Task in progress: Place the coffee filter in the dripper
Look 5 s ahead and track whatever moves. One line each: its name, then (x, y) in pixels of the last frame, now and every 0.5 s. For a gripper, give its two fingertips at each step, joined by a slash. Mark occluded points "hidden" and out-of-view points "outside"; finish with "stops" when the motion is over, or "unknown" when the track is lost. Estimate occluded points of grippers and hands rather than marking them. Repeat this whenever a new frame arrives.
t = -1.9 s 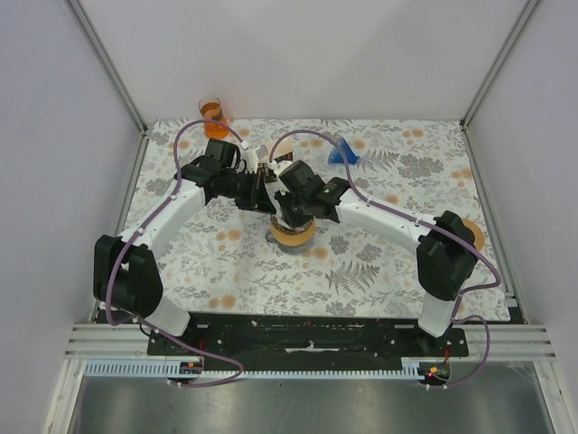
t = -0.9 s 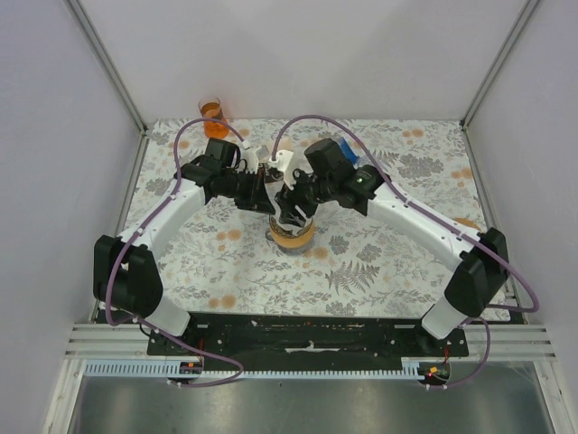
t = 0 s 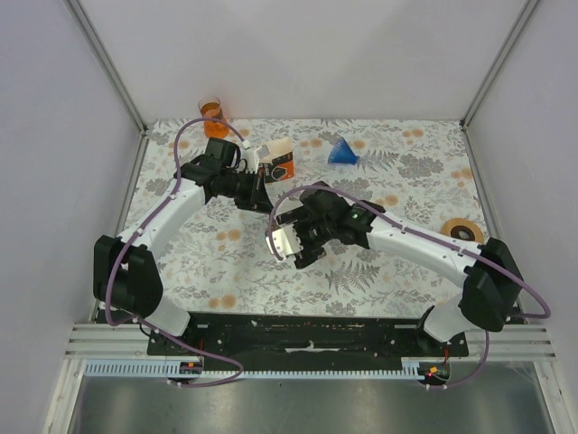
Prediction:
robot's left gripper: (274, 212)/(274, 212) (274, 212)/(274, 212) (273, 212)/(273, 212) (272, 210)/(272, 210) (273, 210)/(273, 210) (272, 210)/(274, 211) (269, 208)/(277, 209) (265, 204)/(274, 206) (263, 209)/(273, 208) (267, 209)/(272, 208) (271, 208)/(271, 208)
robot's right gripper: (298, 253)/(287, 225) (292, 243)/(288, 233) (293, 245)/(288, 232) (293, 243)/(289, 233) (295, 253)/(284, 223) (287, 232)/(286, 196) (278, 203)/(278, 202) (287, 214)/(287, 214) (287, 220)/(287, 220) stops

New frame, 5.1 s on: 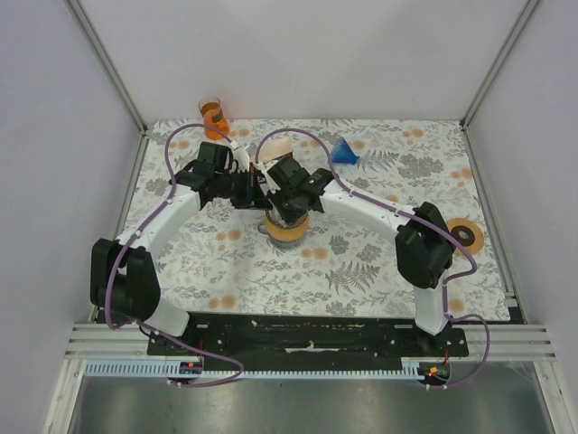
robot's left gripper: (271, 208)/(271, 208) (271, 207)/(271, 207) (270, 208)/(270, 208) (265, 207)/(272, 208) (252, 207)/(264, 205) (250, 207)/(262, 205) (249, 199)/(259, 196) (254, 203)/(261, 200) (263, 205)/(265, 204) stops
robot's right gripper: (283, 221)/(284, 220) (272, 217)/(281, 207) (274, 215)/(279, 208) (284, 219)/(285, 217) (280, 217)/(281, 216) (278, 214)/(278, 213) (281, 217)/(282, 216) (281, 218)/(282, 217) (281, 219)/(282, 218) (282, 218)/(283, 217) (281, 209)/(281, 209)

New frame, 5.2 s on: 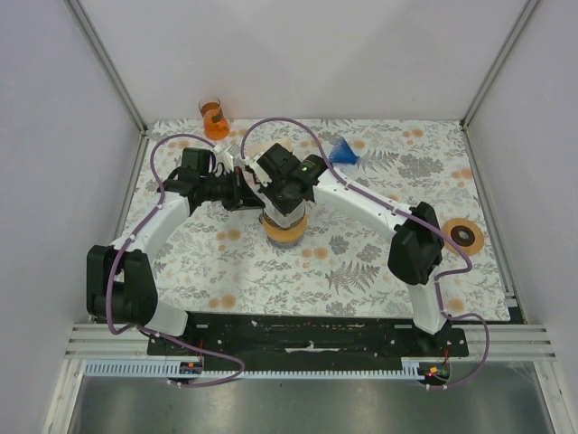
white paper coffee filter: (284, 209) (284, 209) (284, 209) hidden (284, 209) (286, 208) (310, 205) (367, 202) (375, 204) (374, 204) hidden
glass dripper with wooden collar and server: (284, 224) (284, 224) (284, 224) (284, 224) (284, 222) (287, 222) (310, 218) (365, 218) (371, 221) stops
robot's left gripper: (264, 206)/(264, 206) (263, 206)/(265, 206) (257, 202)/(266, 200) (192, 174)/(206, 169) (151, 189)/(164, 181) (153, 190)/(167, 182) (154, 189)/(167, 181) (158, 186)/(174, 180) (189, 137)/(207, 135) (190, 106)/(208, 103) (199, 104)/(207, 102)
robot's right gripper: (283, 210)/(283, 210) (285, 202)/(287, 200) (285, 203)/(290, 197) (242, 231)/(243, 225) (247, 245)/(246, 241) (260, 235)/(259, 229) (289, 229)/(288, 221) (342, 218)/(343, 210) (332, 212)/(337, 198) (299, 186)/(311, 166) (306, 189)/(323, 169)

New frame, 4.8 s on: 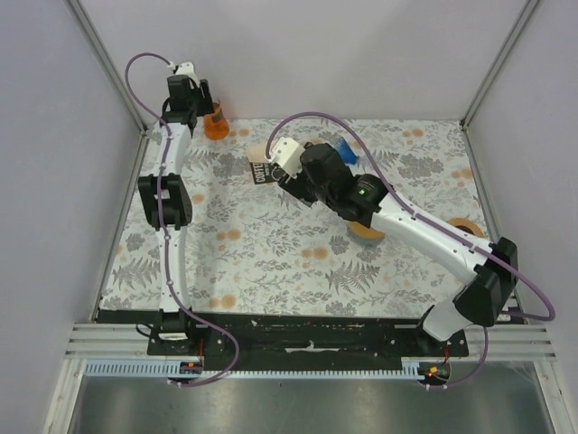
orange glass carafe: (214, 119) (218, 121) (221, 133) (216, 175) (229, 197) (264, 214) (281, 222) stops
wooden ring holder: (461, 237) (461, 237) hidden (461, 237) (461, 237) (461, 237) (461, 237) (461, 237) (456, 232) (468, 177) (362, 163)
robot's left gripper: (194, 106)/(211, 102) (205, 104)/(205, 104) (207, 115)/(207, 115) (198, 151)/(198, 151) (214, 174)/(214, 174) (269, 193)/(269, 193) (277, 200)/(277, 200) (273, 186)/(280, 194) (269, 177)/(276, 184) (267, 169)/(276, 180) (272, 162)/(280, 179)
robot's right gripper: (300, 185)/(315, 165) (312, 191)/(330, 172) (323, 187)/(345, 167) (374, 161)/(411, 148) (441, 178)/(472, 192) (464, 222)/(481, 248) (465, 232)/(479, 254) (466, 238)/(476, 255) (464, 236)/(473, 249) (479, 186)/(493, 196) (377, 153)/(395, 150)

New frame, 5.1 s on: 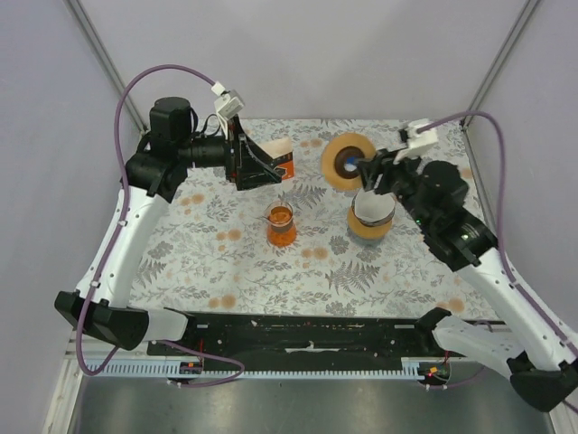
wooden ring holder: (349, 162) (282, 182) (251, 175) (222, 193) (217, 213) (224, 212) (255, 199) (277, 194) (277, 207) (278, 212) (278, 212)
robot's left gripper: (273, 161)/(281, 178) (277, 174)/(277, 175) (263, 173)/(263, 174) (209, 196)/(209, 198) (220, 222)/(219, 223) (222, 223)/(222, 224) (223, 208)/(220, 219) (204, 193)/(216, 221) (213, 214)/(238, 227) (212, 212)/(238, 219) (213, 212)/(238, 219)
robot's right gripper: (358, 158)/(375, 154) (290, 180)/(304, 168) (291, 185)/(318, 159) (277, 169)/(302, 145) (222, 202)/(242, 179) (224, 204)/(233, 193) (246, 189)/(253, 182) (281, 188)/(289, 181) (281, 200)/(289, 193) (282, 207)/(291, 199) (290, 179)/(309, 166)

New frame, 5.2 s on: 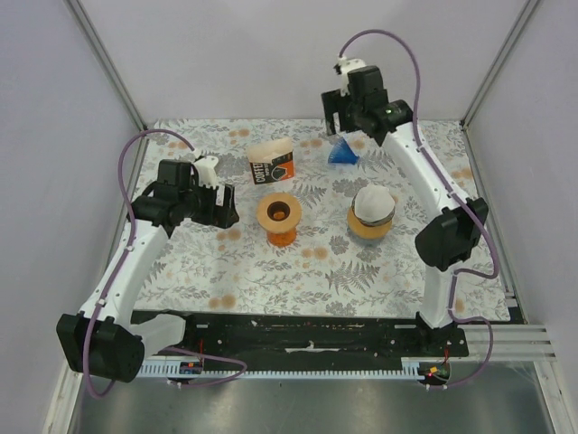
blue ribbed cone dripper: (342, 153) (343, 153) (344, 154) (349, 159) (354, 159) (346, 134) (302, 161) (282, 190) (280, 197) stops
robot's left gripper: (211, 211)/(237, 218) (213, 211)/(238, 217) (214, 208)/(238, 213) (214, 207)/(238, 211) (212, 205)/(235, 209) (210, 204)/(234, 208) (215, 178)/(237, 185) (238, 185)/(257, 188) (254, 197)/(268, 197) (265, 200)/(267, 200) (266, 200)/(266, 200)
robot's right gripper: (326, 127)/(353, 120) (333, 139)/(356, 133) (345, 142)/(356, 137) (354, 151)/(356, 149) (365, 155)/(365, 155) (367, 119)/(367, 119) (310, 153)/(310, 153) (289, 185)/(289, 185) (288, 194)/(288, 194) stops

